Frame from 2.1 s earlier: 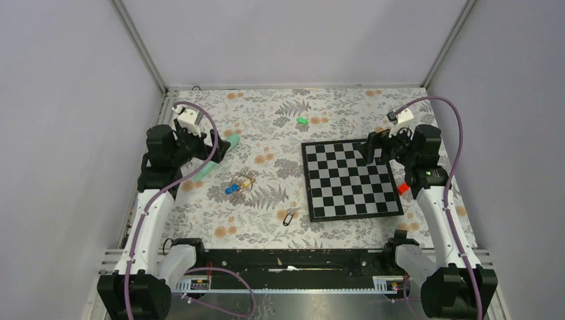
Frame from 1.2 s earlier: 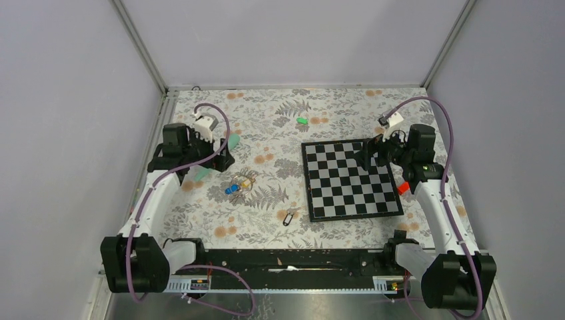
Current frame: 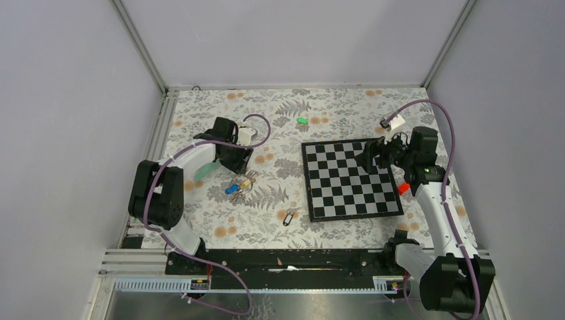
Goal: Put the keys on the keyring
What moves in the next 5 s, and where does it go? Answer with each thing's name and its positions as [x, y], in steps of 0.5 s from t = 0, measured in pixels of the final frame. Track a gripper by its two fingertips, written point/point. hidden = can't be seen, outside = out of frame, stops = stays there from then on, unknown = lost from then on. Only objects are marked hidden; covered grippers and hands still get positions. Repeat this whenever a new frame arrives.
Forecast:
keyring with blue and yellow tagged keys: [239, 185] [239, 185] [239, 184] [238, 183] [241, 179] [262, 170] [278, 182] [288, 181] [288, 179] [292, 176] [289, 180]
robot's left gripper: [237, 167]/[245, 172] [239, 169]/[243, 172] [238, 170]/[242, 172] [241, 172]/[242, 173] [240, 163]/[240, 163] [265, 164]/[265, 164] [287, 164]/[287, 164] [296, 159]/[296, 159] stops
robot's right gripper: [356, 157]/[375, 146] [355, 157]/[374, 146] [355, 157]/[374, 146] [355, 157]/[374, 146] [353, 158]/[371, 147] [329, 156]/[338, 139] [304, 161]/[305, 152] [296, 160]/[296, 156] stops

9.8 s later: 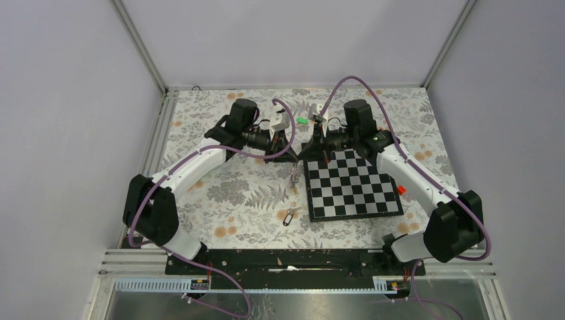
keyring with blue and yellow tagged keys: [294, 175] [293, 177] [293, 176] [290, 172] [279, 163] [264, 152] [261, 156] [261, 155] [259, 154] stops
robot's left gripper: [299, 160]/[299, 161] [299, 159]/[298, 161] [299, 159]/[299, 160] [294, 157]/[294, 157] [280, 143]/[280, 143] [268, 132]/[268, 132] [265, 136]/[265, 136] [259, 132]/[259, 132] [258, 130]/[258, 130] stops
robot's right gripper: [298, 157]/[298, 157] [298, 157]/[298, 157] [298, 157]/[298, 157] [298, 162]/[301, 148] [307, 159]/[314, 138] [310, 165]/[318, 144] [306, 207]/[308, 186] [297, 217]/[299, 203] [294, 217]/[295, 205] [292, 215]/[293, 208] [292, 212]/[292, 211]

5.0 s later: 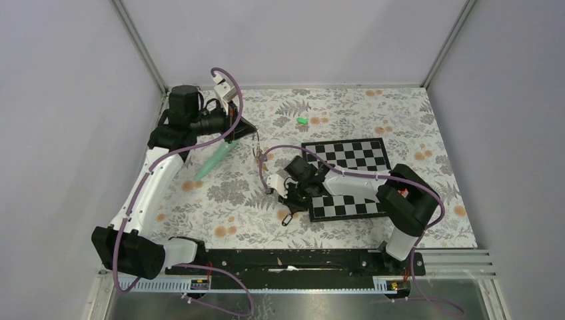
robot's right gripper: [292, 212]/[292, 211] [291, 209]/[291, 209] [291, 212]/[291, 211] [292, 216]/[292, 210] [280, 217]/[279, 205] [280, 219]/[278, 211] [282, 214]/[282, 214] [282, 209]/[282, 209] [286, 208]/[286, 208] stops

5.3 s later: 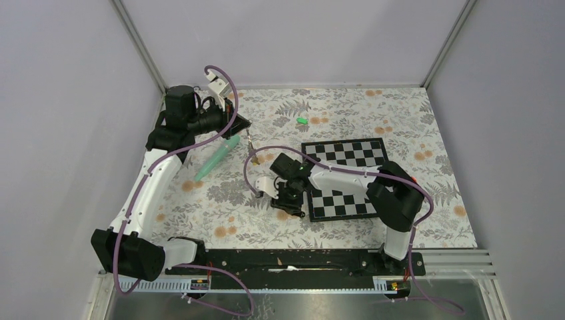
robot's right gripper: [290, 213]/[290, 205] [290, 211]/[291, 201] [290, 213]/[291, 204] [289, 214]/[290, 207] [290, 214]/[291, 210] [290, 213]/[290, 213] [291, 214]/[291, 214] [292, 215]/[292, 215] stops

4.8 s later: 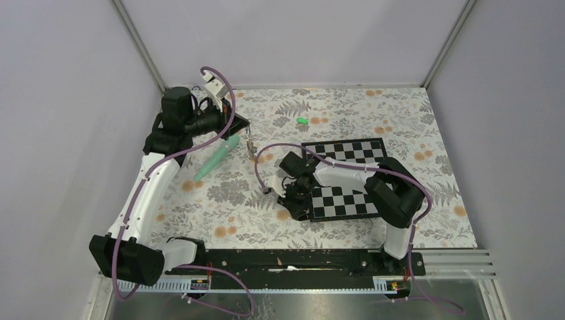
keyring with blue and yellow tagged keys: [251, 144] [251, 144] [251, 144] [252, 145] [258, 149] [270, 151] [281, 152] [286, 155] [291, 158] stops
key with black tag: [302, 217] [302, 217] [302, 217] [300, 212] [292, 181] hidden hidden hidden hidden hidden [298, 145]
robot's left gripper: [249, 121]/[249, 122] [248, 121]/[248, 121] [248, 121]/[248, 121] [249, 121]/[249, 121] [258, 125]/[258, 125] [275, 134]/[275, 134] [287, 136]/[287, 136] [294, 139]/[294, 139] stops
robot's right gripper: [294, 218]/[295, 217] [296, 220]/[296, 218] [296, 221]/[296, 220] [296, 219]/[296, 219] [286, 177]/[286, 177] [291, 143]/[291, 143] [299, 134]/[299, 134] [304, 138]/[304, 138] [306, 139]/[306, 139] [299, 141]/[299, 141] [299, 140]/[299, 140]

